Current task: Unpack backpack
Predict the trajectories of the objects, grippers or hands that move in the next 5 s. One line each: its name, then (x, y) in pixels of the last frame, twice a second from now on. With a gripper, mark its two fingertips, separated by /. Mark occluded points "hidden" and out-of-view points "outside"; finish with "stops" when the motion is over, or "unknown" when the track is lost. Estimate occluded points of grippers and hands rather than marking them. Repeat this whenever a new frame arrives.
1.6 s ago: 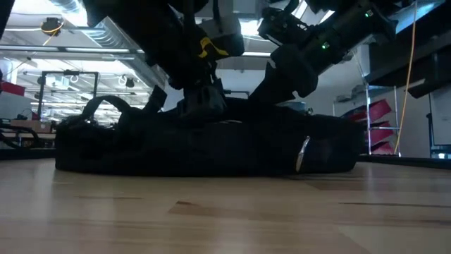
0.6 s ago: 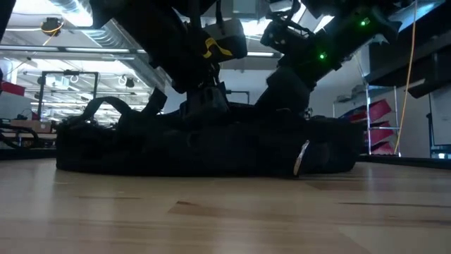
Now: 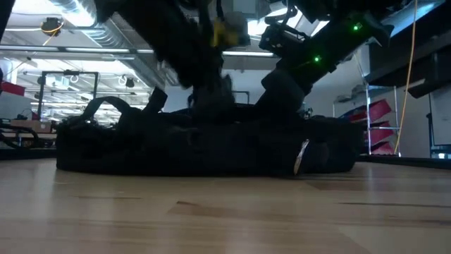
black backpack: (210, 143) (209, 143) (207, 143) (206, 143) (206, 144) (207, 144) (215, 142) (227, 141) (236, 142) stops
robot's left gripper: (234, 99)/(237, 107) (251, 106)/(255, 109) (223, 137)/(223, 138) (223, 130)/(223, 130) (221, 132)/(221, 132) (219, 129)/(219, 129) (217, 122)/(217, 122) (232, 122)/(232, 122) (246, 129)/(248, 132) (243, 123)/(247, 130) (247, 120)/(250, 127)
robot's right gripper: (253, 111)/(258, 106) (251, 108)/(254, 106) (250, 108)/(253, 106) (247, 103)/(249, 101) (243, 131)/(247, 130) (246, 144)/(249, 143) (250, 151)/(253, 151) (252, 154)/(254, 154) (247, 149)/(249, 151) (252, 124)/(253, 127) (253, 118)/(256, 118)

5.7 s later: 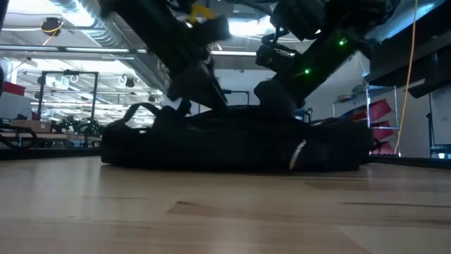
black backpack: (236, 141) (236, 142) (236, 143) (232, 143) (228, 146) (225, 148) (224, 148) (220, 147) (218, 147) (220, 147) (223, 147)
robot's left gripper: (225, 103)/(226, 110) (194, 107)/(195, 113) (210, 126)/(211, 127) (223, 148)/(221, 151) (225, 146)/(219, 149) (224, 148)/(218, 150) (221, 150)/(215, 152) (221, 150)/(215, 153) (228, 144)/(222, 148) stops
robot's right gripper: (250, 125)/(259, 119) (249, 127)/(259, 125) (250, 123)/(263, 121) (248, 119)/(262, 118) (249, 127)/(261, 125) (261, 134)/(268, 128) (267, 138)/(270, 135) (238, 112)/(245, 115) (232, 106)/(242, 111) (241, 125)/(249, 128) (248, 130)/(256, 129)

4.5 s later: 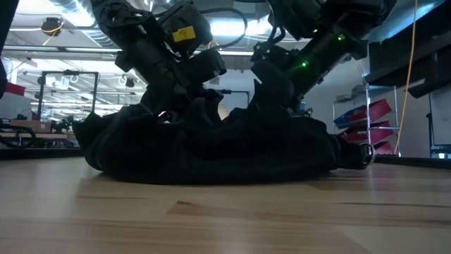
black backpack: (220, 147) (223, 147) (226, 147) (227, 147) (227, 147) (227, 147) (223, 145) (209, 143) (203, 145) stops
robot's left gripper: (229, 143)/(223, 147) (229, 143)/(223, 147) (228, 144)/(222, 148) (228, 144)/(222, 148) (228, 144)/(223, 148) (230, 142)/(225, 146) (248, 83)/(246, 86) (250, 85)/(248, 89) (257, 98)/(259, 102) (236, 103)/(238, 110) (229, 106)/(231, 114)
robot's right gripper: (241, 125)/(249, 128) (248, 130)/(256, 129) (260, 129)/(269, 124) (279, 120)/(285, 116) (273, 126)/(278, 122) (264, 123)/(265, 121) (246, 106)/(246, 106) (236, 92)/(236, 92) (235, 91)/(235, 91) (236, 92)/(236, 92) (259, 124)/(259, 123)

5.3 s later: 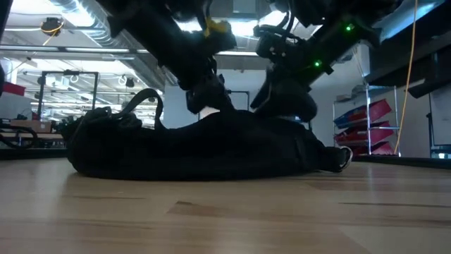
black backpack: (203, 146) (203, 146) (203, 144) (196, 140) (183, 140) (173, 139) (167, 139) (163, 139) (163, 140) (161, 139) (156, 135)
robot's left gripper: (230, 100)/(233, 108) (225, 94)/(228, 100) (226, 98)/(231, 101) (210, 71)/(216, 78) (203, 78)/(208, 87) (210, 97)/(216, 103) (204, 90)/(211, 95) (206, 97)/(218, 106) (191, 91)/(205, 109) (192, 107)/(205, 123) (182, 74)/(193, 96)
robot's right gripper: (251, 118)/(251, 107) (250, 126)/(250, 111) (237, 114)/(238, 98) (229, 103)/(233, 87) (220, 85)/(224, 68) (216, 96)/(220, 78) (211, 88)/(216, 71) (210, 91)/(214, 75) (210, 90)/(214, 74) (209, 90)/(214, 74) (208, 92)/(211, 78)

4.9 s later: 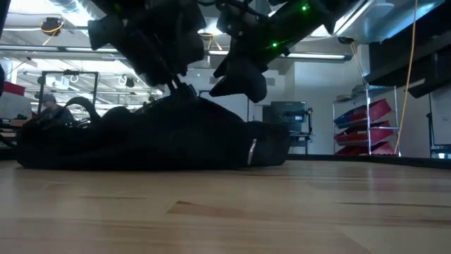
black backpack: (156, 136) (156, 133) (157, 129) (159, 125) (159, 123) (158, 123) (157, 124) stops
robot's left gripper: (180, 80)/(191, 102) (181, 66)/(192, 90) (191, 82)/(192, 83) (195, 70)/(195, 70) (200, 66)/(200, 66) (201, 68)/(201, 68) (201, 67)/(201, 67) (201, 68)/(201, 68) (199, 72)/(199, 72) stops
robot's right gripper: (211, 92)/(214, 76) (205, 109)/(207, 103) (193, 96)/(198, 97) (197, 99)/(202, 100) (186, 111)/(192, 107) (186, 124)/(192, 124) (187, 124)/(194, 122) (197, 136)/(202, 133) (200, 139)/(205, 133) (203, 138)/(204, 136) (204, 137)/(204, 136)

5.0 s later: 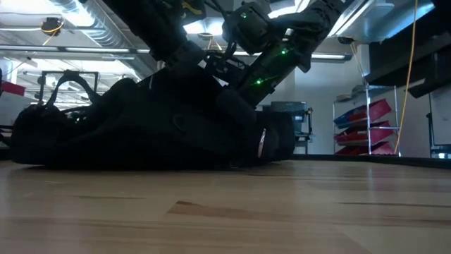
black backpack: (154, 126) (153, 125) (151, 125) (151, 125) (151, 125) (149, 126) (149, 127) (148, 128) stops
light pink rope bundle: hidden hidden (188, 98) (200, 87) hidden hidden hidden hidden hidden hidden hidden
robot's left gripper: (199, 72)/(199, 72) (195, 76)/(195, 76) (191, 79)/(191, 79) (191, 80)/(191, 80) (190, 80)/(190, 80) (189, 81)/(189, 81) (188, 83)/(188, 83) stops
robot's right gripper: (204, 137)/(204, 136) (201, 127)/(201, 127) (206, 113)/(206, 113) (218, 97)/(218, 97) (223, 102)/(223, 101) (212, 95)/(216, 93) (204, 117)/(210, 116) (209, 127)/(213, 122) (206, 138)/(211, 133) (207, 132)/(209, 130) (205, 120)/(205, 120)

